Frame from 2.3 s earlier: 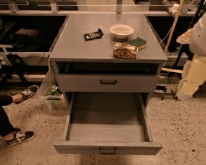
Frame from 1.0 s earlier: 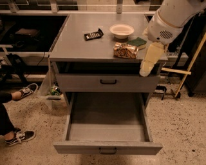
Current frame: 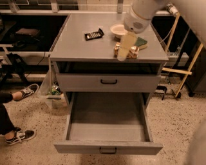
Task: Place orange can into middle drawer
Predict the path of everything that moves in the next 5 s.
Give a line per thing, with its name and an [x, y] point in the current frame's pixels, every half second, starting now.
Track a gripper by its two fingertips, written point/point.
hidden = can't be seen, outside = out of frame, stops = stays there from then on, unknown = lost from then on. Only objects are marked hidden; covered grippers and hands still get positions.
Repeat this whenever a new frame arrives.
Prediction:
orange can: [126, 51] [126, 51] [126, 51] [126, 51] [126, 51] [126, 51] [126, 51] [123, 57] [123, 55] [127, 52] [135, 55]
robot gripper: [121, 59]/[124, 24] [116, 52]/[120, 21] [119, 51]/[124, 22] [126, 55]/[132, 26] [126, 61]/[132, 32] [120, 65]/[126, 37] [119, 65]/[124, 39] [119, 63]/[122, 51] [118, 61]/[121, 49] [122, 58]/[125, 45] [129, 60]/[132, 47]

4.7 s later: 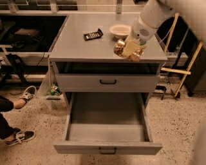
orange can: [128, 51] [139, 57] [139, 67] [133, 79] [128, 91] [127, 89] [126, 93] [125, 104] [124, 113] [122, 122] [122, 126]
robot gripper: [123, 57]/[126, 44] [132, 62]/[135, 48] [132, 72]/[135, 57] [128, 83]/[129, 70] [123, 95]/[124, 82] [122, 93]/[123, 81] [121, 97]/[122, 85] [121, 107]/[122, 97] [119, 117]/[121, 107] [118, 126]/[120, 116] [118, 130]/[119, 120]

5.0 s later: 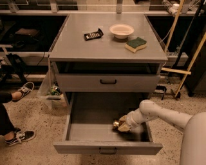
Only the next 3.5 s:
orange can: [122, 126] [122, 127] [122, 130] stops
robot gripper: [118, 130]/[119, 120] [119, 131]/[119, 121] [120, 135]/[121, 118] [123, 137]/[125, 112] [127, 130]/[133, 105] [136, 122]/[146, 95] [153, 109]/[172, 80] [179, 108]/[197, 80]

